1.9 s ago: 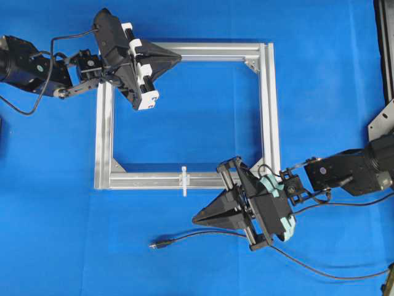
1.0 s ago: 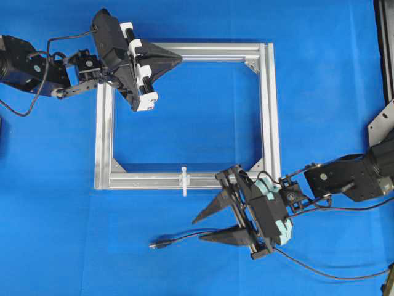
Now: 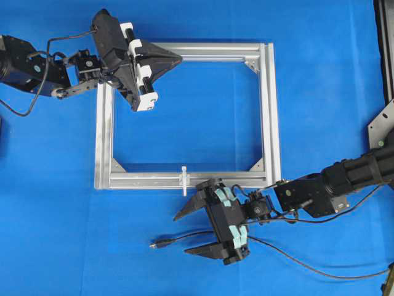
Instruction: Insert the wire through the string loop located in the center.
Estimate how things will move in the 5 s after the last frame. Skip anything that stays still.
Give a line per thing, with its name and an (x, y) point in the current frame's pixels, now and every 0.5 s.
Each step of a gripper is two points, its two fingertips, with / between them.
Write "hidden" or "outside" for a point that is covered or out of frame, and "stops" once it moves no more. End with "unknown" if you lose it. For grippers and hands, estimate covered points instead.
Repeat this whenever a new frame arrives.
black wire with plug: (272, 247) (272, 247) (270, 240) (271, 240) (270, 235) (270, 235) (270, 235) (270, 235) (271, 235) (282, 227) (296, 217)
robot's right gripper: (185, 255)/(175, 221) (185, 250)/(177, 222) (182, 236)/(182, 235) (183, 236)/(183, 235) (183, 237)/(183, 236) (183, 238)/(183, 236) (183, 238)/(183, 237) (183, 238)/(183, 237) (184, 237)/(183, 236) (206, 229)/(206, 228) (229, 219)/(229, 218)

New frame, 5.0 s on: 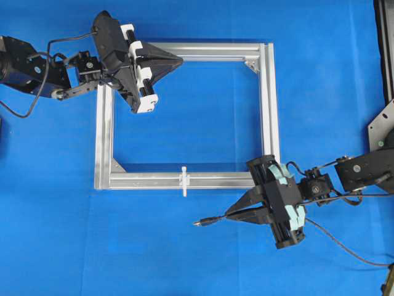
black wire with plug: (296, 216) (294, 201) (293, 189) (293, 189) (292, 189) (292, 189) (292, 189) (292, 189) (285, 192) (275, 198) (273, 199)
robot's left gripper: (179, 64)/(180, 67) (179, 65)/(180, 68) (180, 66)/(180, 69) (180, 66)/(180, 69) (180, 67)/(180, 69) (180, 67)/(181, 70) (180, 67)/(181, 69) (180, 67)/(181, 70) (180, 67)/(181, 70) (180, 68)/(181, 70) (177, 78)/(178, 81)
robot's right gripper: (229, 219)/(229, 218) (223, 195)/(222, 194) (221, 181)/(221, 180) (221, 181)/(221, 180) (221, 181)/(221, 180) (221, 181)/(221, 180) (221, 181)/(221, 180) (221, 181)/(221, 180) (210, 183)/(210, 182) (185, 187)/(185, 186) (185, 187)/(185, 186)

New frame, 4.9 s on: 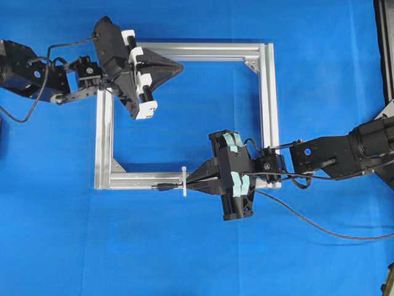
robot's left gripper: (179, 72)/(180, 75) (167, 122)/(167, 125) (156, 167)/(155, 170) (156, 173)/(155, 177) (158, 161)/(151, 204) (164, 164)/(158, 206) (168, 167)/(163, 207) (169, 167)/(163, 207) (168, 171)/(163, 203) (166, 184)/(165, 190) (166, 184)/(165, 190)
robot's right gripper: (185, 188)/(185, 187) (185, 187)/(185, 186) (185, 187)/(185, 186) (185, 187)/(185, 186) (185, 187)/(185, 186) (186, 187)/(185, 186) (186, 187)/(185, 186) (185, 187)/(185, 186) (186, 187)/(185, 186) (186, 187)/(186, 186) (190, 198)/(188, 175)

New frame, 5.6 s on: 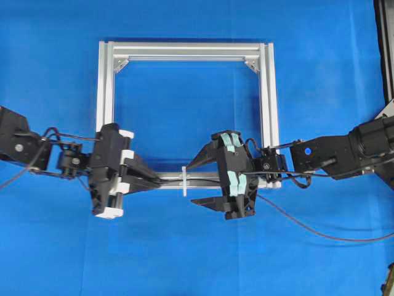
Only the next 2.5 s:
black wire with plug: (268, 202) (244, 209) (231, 208) (230, 208) (232, 210) (233, 212)
robot's left gripper: (156, 181)/(155, 187) (105, 169)/(104, 174) (76, 167)/(75, 173) (76, 172)/(74, 177) (79, 157)/(70, 194) (84, 159)/(74, 195)

